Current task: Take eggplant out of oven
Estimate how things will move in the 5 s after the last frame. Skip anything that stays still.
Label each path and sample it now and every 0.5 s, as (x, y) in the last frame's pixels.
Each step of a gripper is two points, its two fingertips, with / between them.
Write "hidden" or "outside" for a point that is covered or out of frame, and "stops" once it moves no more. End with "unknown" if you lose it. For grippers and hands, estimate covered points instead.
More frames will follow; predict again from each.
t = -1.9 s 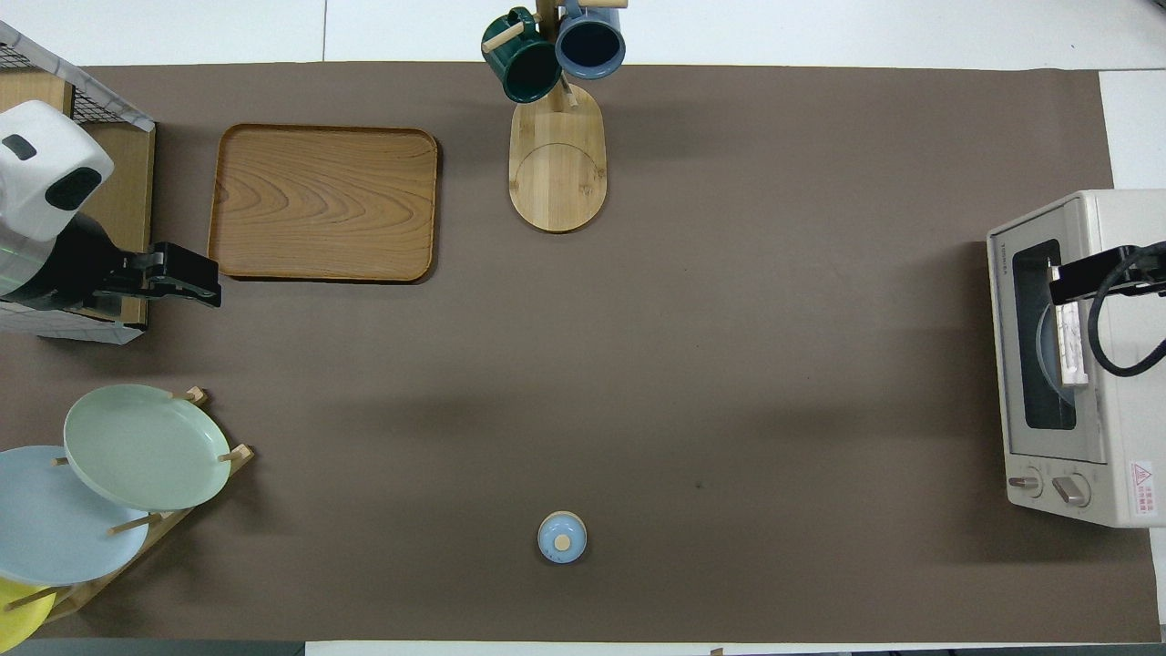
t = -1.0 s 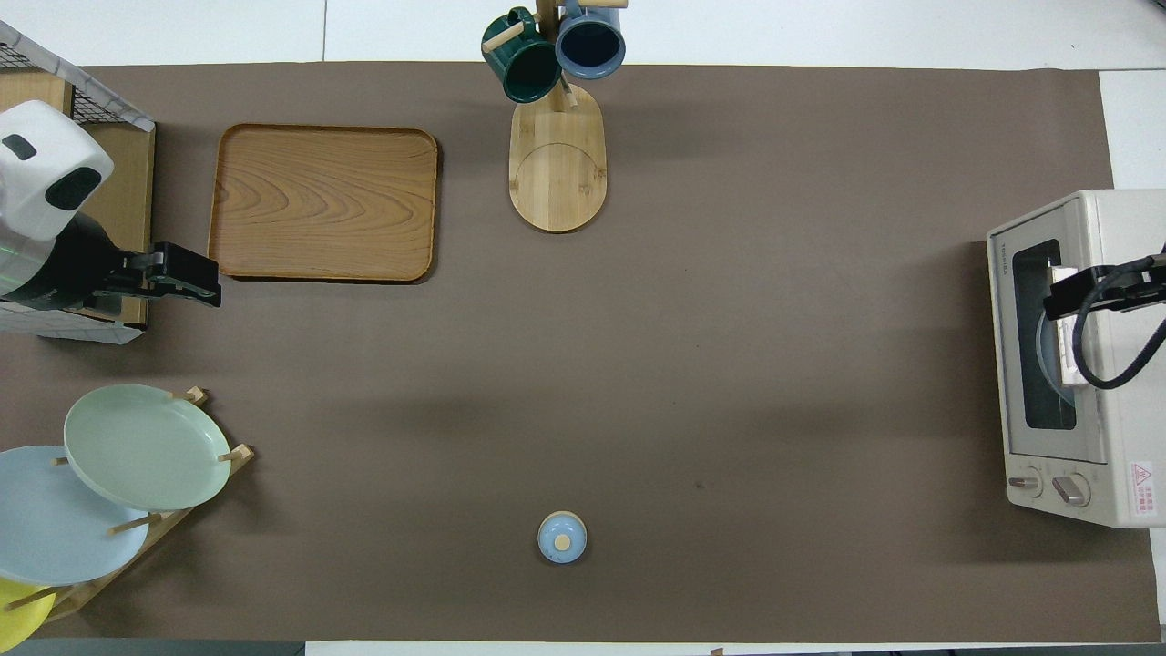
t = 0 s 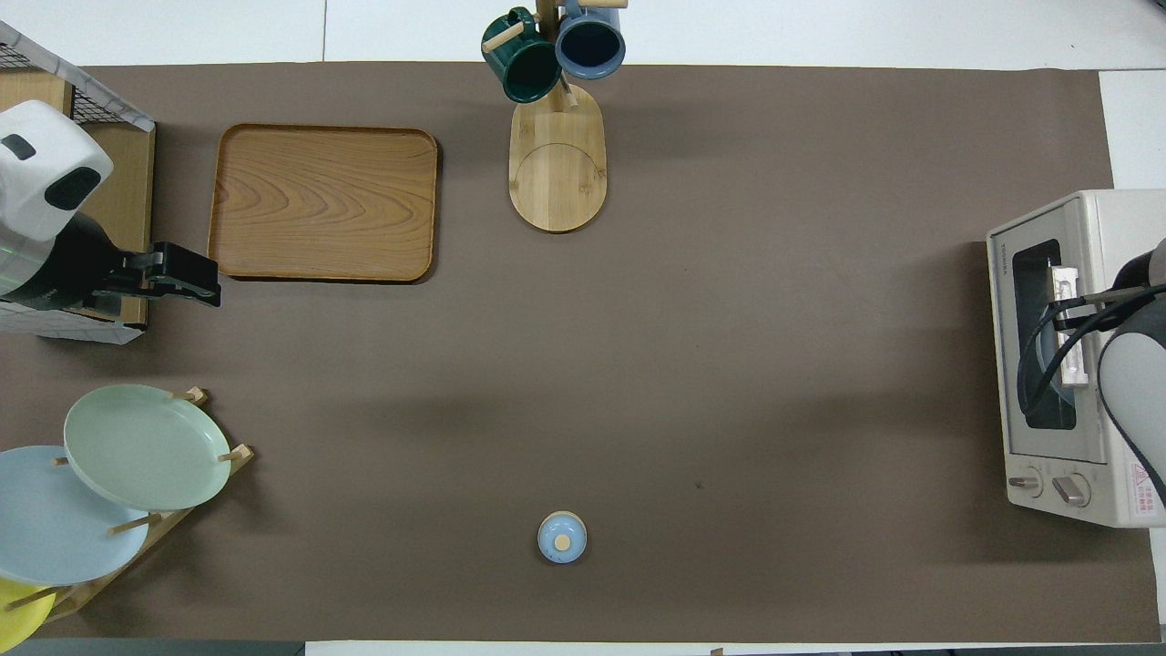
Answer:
toaster oven door: (1046, 335) (1046, 335) (1046, 335) (1008, 335) (971, 338) (955, 340) (946, 342) stops
light blue plate: (1102, 343) (1102, 343) (1102, 343) hidden hidden hidden hidden hidden hidden (1034, 341) (1022, 339)
robot's right gripper: (1080, 328)/(1079, 328) (1087, 334)/(1087, 334) (1078, 339)/(1077, 339) (1000, 341)/(1000, 342) (924, 343)/(923, 343) (884, 345)/(884, 345) (873, 348)/(873, 348) (871, 336)/(869, 336) (974, 338)/(927, 341) (982, 352)/(942, 355) (968, 361)/(962, 361)

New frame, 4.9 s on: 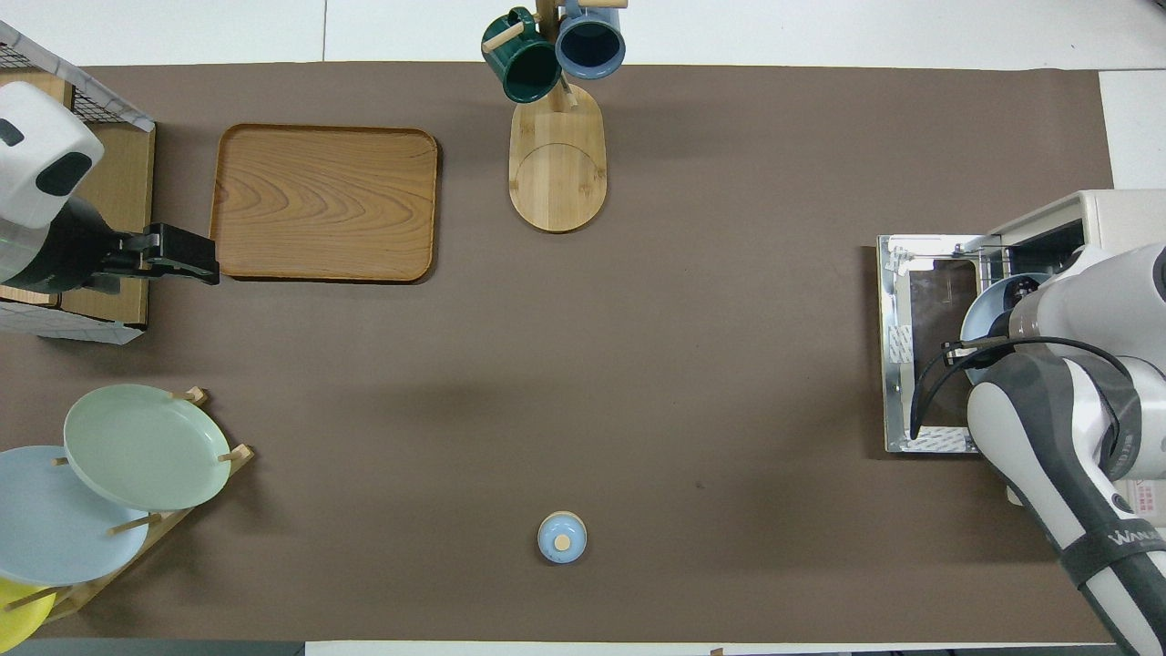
light blue plate: (1029, 341) (988, 331) (907, 330) (729, 352) (637, 358) (579, 363) stops
dark purple eggplant: (1035, 337) hidden hidden (726, 345) (637, 354) (581, 359) hidden (579, 366) stops
robot's left gripper: (206, 269)/(112, 279) (206, 269)/(112, 279) (206, 269)/(113, 279) (206, 265)/(112, 275) (205, 257)/(111, 267) (205, 255)/(111, 265) (210, 252)/(117, 261) (393, 260)/(311, 265) (548, 279)/(479, 285) (590, 322)/(525, 322) (597, 339)/(536, 339)
robot's right gripper: (973, 361)/(958, 363) (949, 356)/(947, 356) (844, 357)/(843, 358) (634, 376)/(632, 377) (523, 368)/(522, 368) (527, 373)/(508, 376) (632, 337)/(605, 340) (855, 327)/(855, 327) (866, 339)/(866, 339) (872, 348)/(872, 348) (874, 349)/(873, 349)

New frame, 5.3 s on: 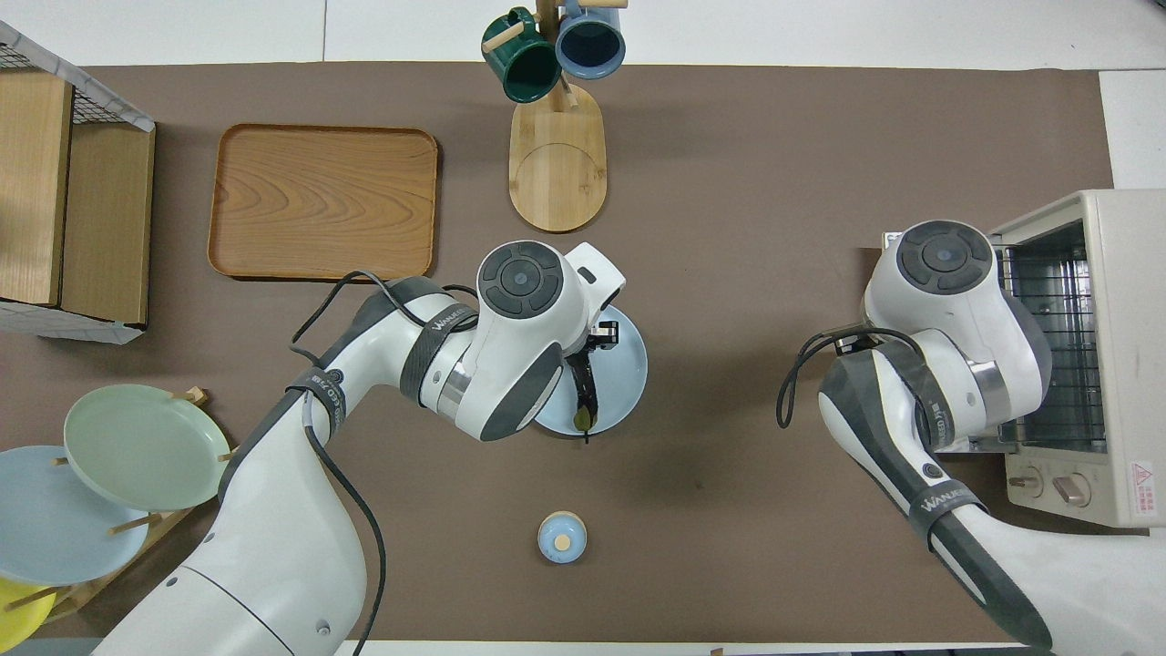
toaster oven door: (949, 341) (983, 337) (1027, 335) (1043, 335) stops
dark purple eggplant: (579, 366) (569, 361) (453, 272) (345, 216) (315, 201) stops
robot's left gripper: (588, 338)/(545, 339) (578, 323)/(552, 325) (452, 224)/(425, 229) (347, 180)/(322, 184) (327, 169)/(302, 169) (334, 172)/(289, 174) (285, 137)/(211, 143) (170, 188)/(68, 198) (159, 284)/(50, 295) (146, 306)/(43, 323) (151, 320)/(47, 337)
robot's right gripper: (880, 348)/(879, 348) (976, 338)/(975, 339) (1064, 348)/(1063, 348) (1119, 332)/(1105, 335) (1127, 315)/(1067, 328) (1137, 306)/(1040, 329) (1130, 310)/(1033, 327) (1154, 307)/(1056, 320) (1147, 297)/(1048, 302) (1156, 293)/(1055, 297) (1156, 293)/(1056, 297)

